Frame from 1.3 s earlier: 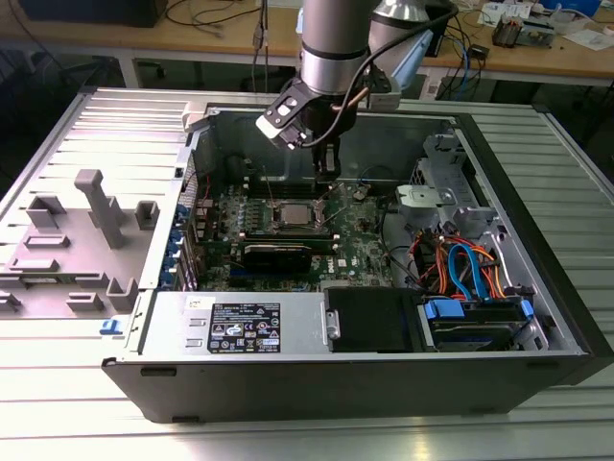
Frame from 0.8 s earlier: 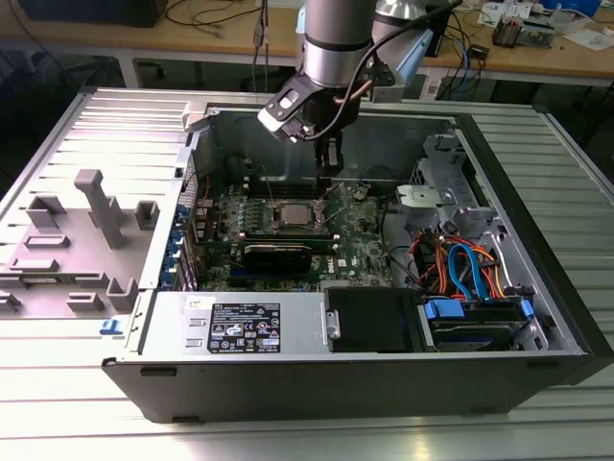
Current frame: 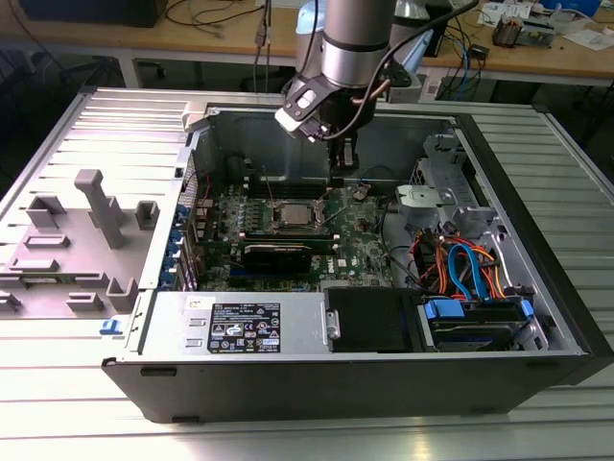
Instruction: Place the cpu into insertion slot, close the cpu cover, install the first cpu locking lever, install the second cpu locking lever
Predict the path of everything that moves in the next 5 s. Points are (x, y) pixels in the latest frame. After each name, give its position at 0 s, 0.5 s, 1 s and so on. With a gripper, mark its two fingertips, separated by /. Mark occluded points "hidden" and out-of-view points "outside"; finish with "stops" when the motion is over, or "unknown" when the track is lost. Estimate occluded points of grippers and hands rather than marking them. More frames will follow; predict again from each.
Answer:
gripper: (335, 185)/(335, 185) (342, 185)/(341, 185) (350, 184)/(350, 184) (356, 184)/(356, 184) (358, 186)/(358, 186) (358, 191)/(358, 191) (357, 194)/(357, 194) (357, 198)/(356, 197) (351, 198)/(351, 198) stops

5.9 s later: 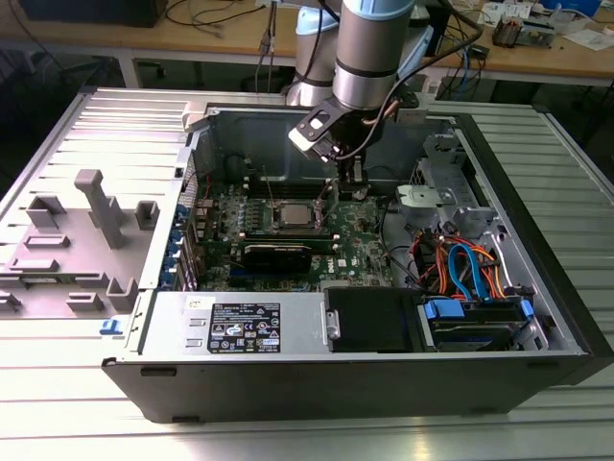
metal CPU socket cover: (324, 196) (322, 196) (320, 197) (318, 197) (310, 203) (297, 213) stops
metal CPU locking lever: (329, 212) (326, 210) (324, 209) (322, 208) (320, 207) (319, 206) (316, 207) (312, 207) (307, 208) (304, 211) (300, 215)
gripper: (344, 198)/(344, 198) (340, 198)/(340, 198) (336, 198)/(336, 198) (330, 198)/(330, 198) (327, 198)/(327, 198) (326, 198)/(326, 198) (322, 199)/(322, 198) (313, 199)/(313, 199) (302, 201)/(302, 200) (295, 203)/(295, 203) (286, 206)/(286, 206)

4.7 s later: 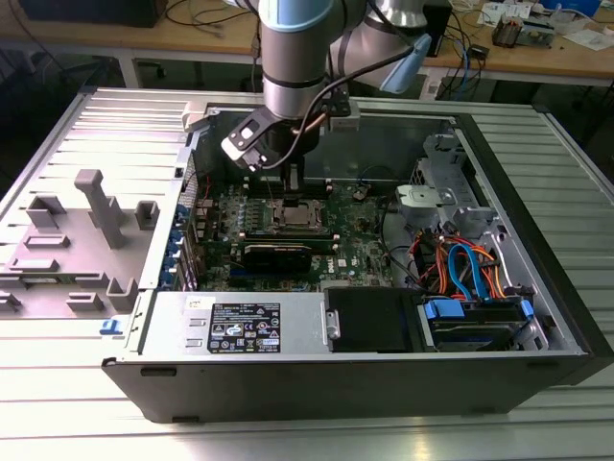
gripper: (290, 205)/(290, 205) (286, 208)/(286, 208) (284, 212)/(284, 212) (284, 210)/(284, 210) (291, 210)/(291, 210) (297, 210)/(297, 210) (297, 210)/(297, 210) (298, 210)/(298, 210) (298, 209)/(298, 209) (298, 203)/(298, 203) (299, 197)/(299, 196)

